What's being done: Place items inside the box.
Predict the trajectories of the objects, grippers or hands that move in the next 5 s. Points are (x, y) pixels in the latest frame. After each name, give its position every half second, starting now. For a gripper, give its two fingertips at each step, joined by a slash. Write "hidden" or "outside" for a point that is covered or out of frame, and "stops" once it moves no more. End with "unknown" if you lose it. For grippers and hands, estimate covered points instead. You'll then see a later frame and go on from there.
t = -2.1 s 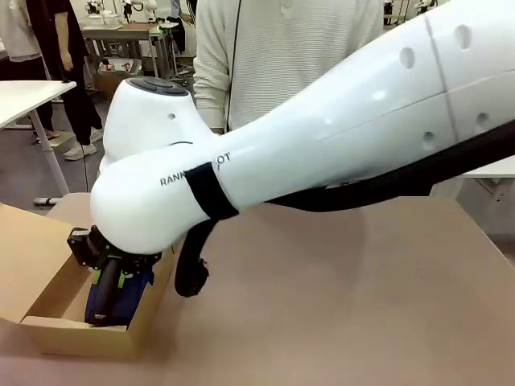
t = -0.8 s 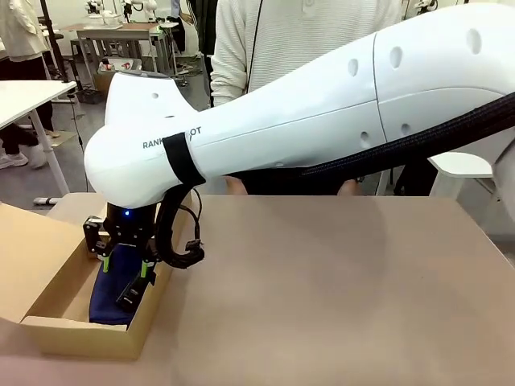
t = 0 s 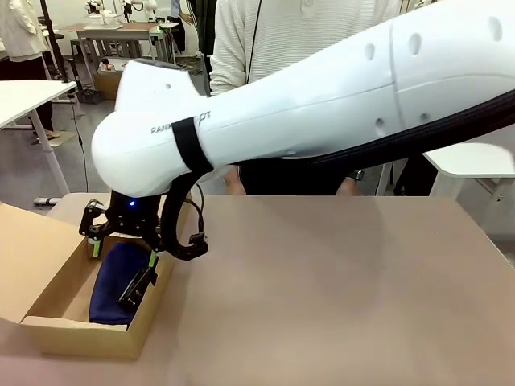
robot's right gripper: (149, 265)/(100, 255) (227, 253)/(181, 236) (282, 254)/(246, 225) (282, 254)/(246, 225) (282, 254)/(246, 225) (308, 246)/(281, 210) (374, 233)/(370, 183) (479, 225)/(495, 171) (474, 228)/(494, 170) stops

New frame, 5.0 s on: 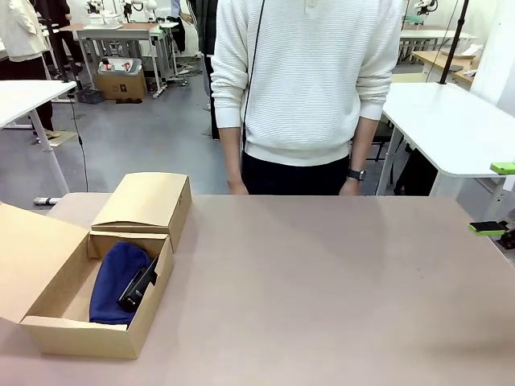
cardboard box with hinged lid: (80, 283) (80, 283) (80, 283) (80, 283) (80, 283) (80, 282) (80, 279) (79, 275) (81, 272) (92, 281) (99, 291)
robot's left gripper: outside outside outside outside outside outside outside outside outside outside/(41, 220) (60, 244)/(93, 206)

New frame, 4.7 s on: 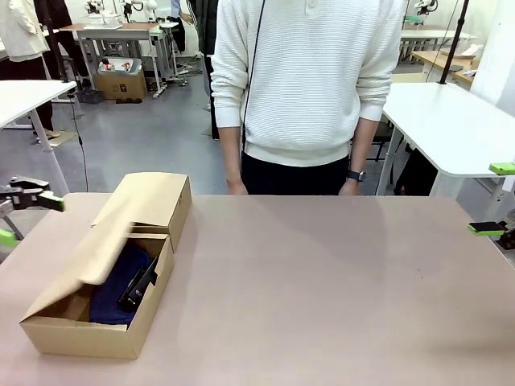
robot's left gripper: (11, 244)/(60, 210) (81, 259)/(109, 219) (90, 262)/(115, 223) (92, 260)/(115, 221) (129, 268)/(146, 231) (138, 281)/(154, 245) (137, 290)/(153, 256) (102, 263)/(122, 229) (1, 269)/(47, 252) outside/(41, 259) outside/(16, 211)

